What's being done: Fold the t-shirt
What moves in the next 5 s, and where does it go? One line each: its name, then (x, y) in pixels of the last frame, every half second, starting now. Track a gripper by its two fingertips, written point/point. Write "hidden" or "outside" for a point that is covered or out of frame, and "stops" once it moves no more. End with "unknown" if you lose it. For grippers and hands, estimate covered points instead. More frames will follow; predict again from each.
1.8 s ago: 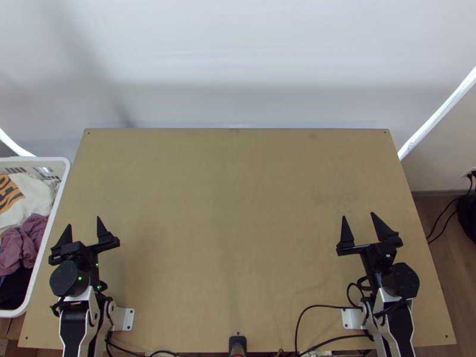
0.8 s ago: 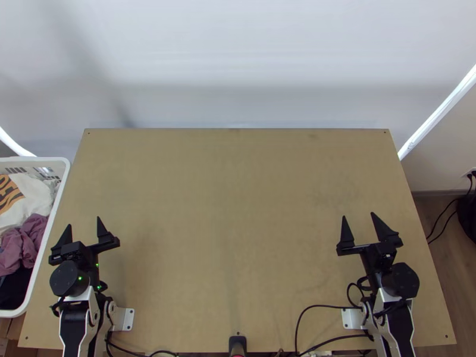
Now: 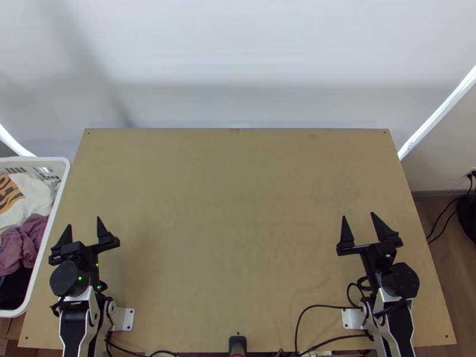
purple t-shirt: (20, 245) (20, 245) (20, 245) (20, 245) (20, 245) (20, 245) (20, 245) (21, 245) (19, 240) (22, 223) (54, 206)
robot's left gripper: (87, 219)/(87, 219) (90, 218)/(90, 218) (73, 223)/(73, 223) (66, 221)/(66, 221) (58, 217)/(58, 217) (40, 225)/(40, 225) (18, 231)/(18, 231) (19, 240)/(19, 240) outside outside (14, 144)/(58, 141)

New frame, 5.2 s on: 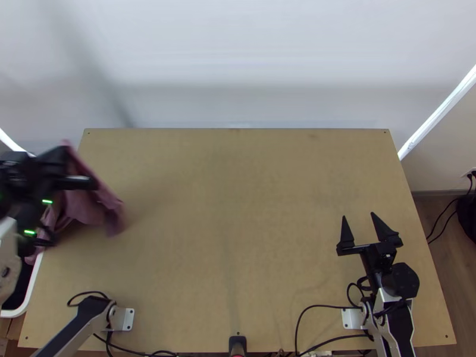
purple t-shirt: (74, 202) (112, 219) (153, 226) (198, 226) stops
robot's left gripper: (58, 141)/(103, 145) (163, 166)/(198, 183) (254, 192)/(282, 211) (320, 207)/(320, 207) (298, 177)/(298, 177) (188, 123)/(188, 123) (111, 171)/(111, 171) (86, 201)/(86, 201) (92, 212)/(92, 212) (102, 223)/(102, 223) (105, 224)/(105, 224)
robot's right gripper: (358, 213)/(358, 213) (358, 213)/(358, 213) (358, 213)/(358, 213) (358, 213)/(358, 213) (358, 213)/(358, 213) (358, 213)/(358, 213) (354, 214)/(354, 214) (335, 219)/(335, 219) (329, 225)/(329, 225) (316, 246)/(316, 246) (308, 253)/(308, 253)

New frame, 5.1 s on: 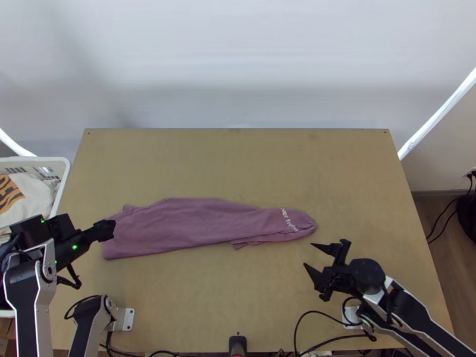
purple t-shirt: (198, 226) (198, 226) (198, 226) (198, 226) (198, 226) (200, 225) (201, 225) (201, 224) (201, 224) (201, 217) (200, 205)
robot's left gripper: (105, 225)/(105, 225) (107, 227)/(107, 227) (107, 228)/(107, 228) (108, 228)/(108, 228) (109, 228)/(109, 228) (108, 226)/(108, 226) (112, 230)/(112, 230) (110, 228)/(110, 228) (112, 225)/(112, 225) (100, 189)/(100, 189) (107, 141)/(107, 141)
robot's right gripper: (306, 252)/(306, 252) (296, 247)/(296, 247) (296, 237)/(296, 237) (292, 233)/(292, 233) (291, 232)/(291, 232) (295, 220)/(295, 220) (303, 212)/(303, 212) (301, 207)/(301, 207) (302, 207)/(302, 207) (303, 206)/(303, 206) (306, 204)/(306, 204)

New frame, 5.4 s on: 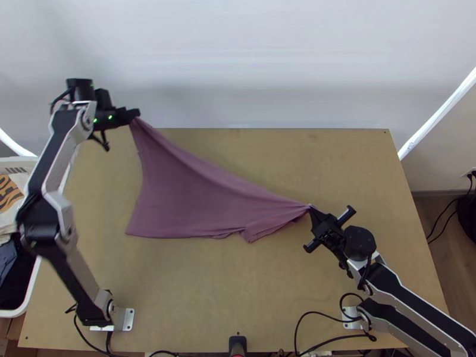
purple t-shirt: (199, 196) (201, 196) (203, 196) (204, 196) (204, 196) (206, 196) (218, 193) (230, 180) (220, 144) (212, 98) (230, 107)
robot's left gripper: (136, 115)/(136, 115) (141, 114)/(141, 114) (124, 175)/(124, 175) (128, 220)/(128, 220) (130, 228)/(130, 228) (134, 228)/(134, 228) (121, 175)/(121, 175) (81, 128)/(106, 115) (35, 81)/(63, 62) outside/(23, 28) outside/(21, 32)
robot's right gripper: (310, 204)/(310, 204) (310, 206)/(310, 206) (309, 206)/(309, 206) (309, 207)/(309, 207) (308, 207)/(308, 207) (308, 206)/(308, 206) (316, 193)/(316, 193) (325, 158)/(325, 158) (343, 96)/(343, 96) (407, 19)/(407, 19) (420, 31)/(420, 31)

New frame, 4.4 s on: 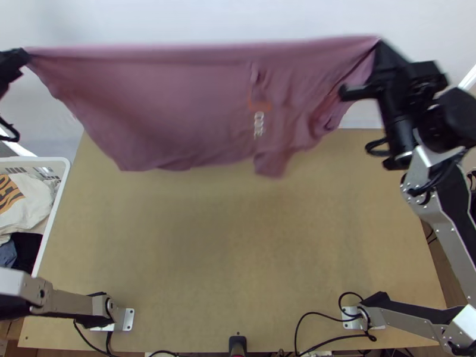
purple t-shirt: (208, 101) (226, 97) (239, 149) (227, 219) (223, 247) (226, 226) (225, 212) (225, 204) (225, 204) (225, 207) (226, 212)
robot's left gripper: (0, 56)/(32, 35) outside/(32, 30) outside outside/(23, 192) (89, 181)/(115, 173) (128, 159)/(132, 158) (137, 148)/(140, 147) (130, 152)/(147, 143) (130, 159)/(150, 146) (122, 175)/(140, 161) (128, 182)/(128, 182)
robot's right gripper: (389, 28)/(389, 28) (412, 26)/(412, 26) outside (443, 199)/(443, 199) (340, 188)/(340, 188) (320, 151)/(320, 151) (309, 136)/(309, 136) (310, 133)/(310, 133) (312, 140)/(312, 140) (313, 150)/(313, 150) (319, 165)/(319, 165)

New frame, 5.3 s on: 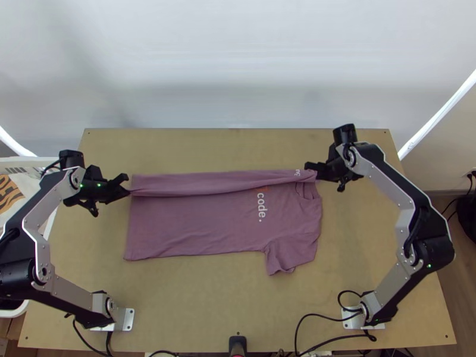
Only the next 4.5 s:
robot's left gripper: (130, 192)/(130, 192) (118, 188)/(118, 188) (112, 193)/(112, 193) (114, 202)/(114, 202) (114, 203)/(114, 203) (115, 223)/(115, 223) (117, 259)/(117, 259) (129, 260)/(129, 260) (130, 256)/(130, 256) (115, 235)/(138, 244)
robot's right gripper: (319, 176)/(319, 176) (324, 190)/(324, 190) (332, 222)/(332, 222) (323, 249)/(323, 249) (315, 247)/(315, 247) (310, 244)/(310, 244) (310, 244)/(310, 244) (298, 243)/(324, 246) (301, 244)/(327, 248) (320, 239)/(320, 239)

